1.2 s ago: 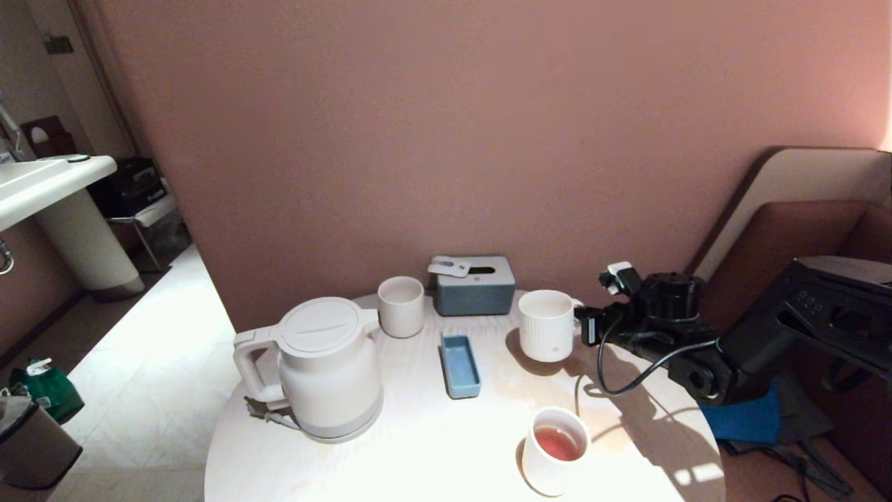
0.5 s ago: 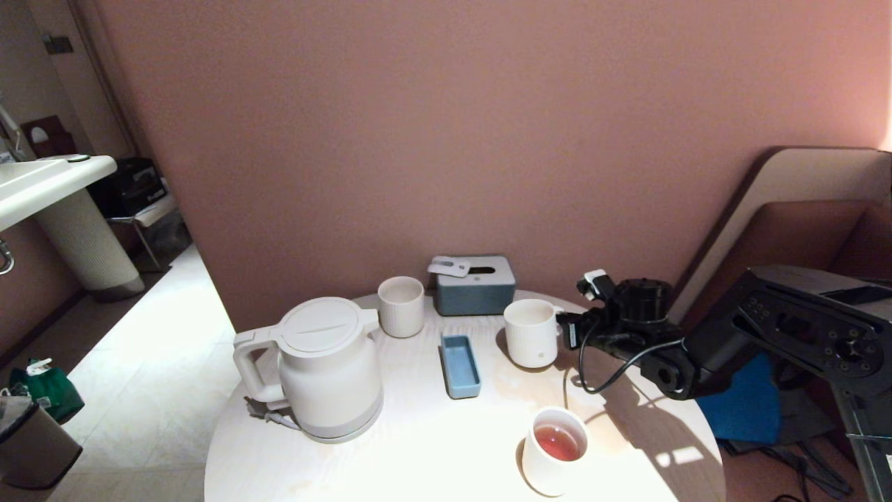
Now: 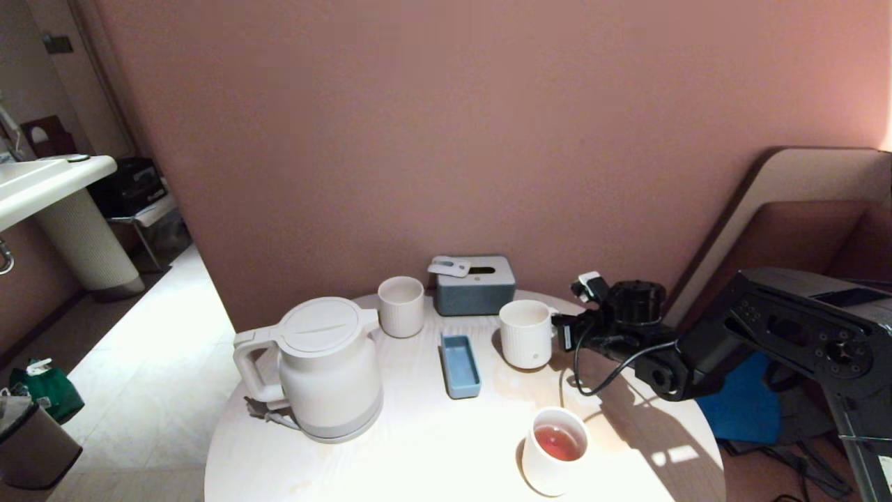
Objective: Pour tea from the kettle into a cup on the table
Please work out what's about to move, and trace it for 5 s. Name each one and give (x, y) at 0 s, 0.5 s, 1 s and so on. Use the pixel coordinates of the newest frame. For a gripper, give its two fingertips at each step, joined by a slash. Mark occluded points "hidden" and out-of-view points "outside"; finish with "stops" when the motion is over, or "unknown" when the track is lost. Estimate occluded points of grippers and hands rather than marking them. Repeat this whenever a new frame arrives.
robot's right gripper: (556, 312)/(558, 311) (550, 314)/(563, 310) (543, 322)/(574, 312) (575, 311)/(616, 300) (642, 267)/(701, 257) (815, 290)/outside outside outside outside outside outside

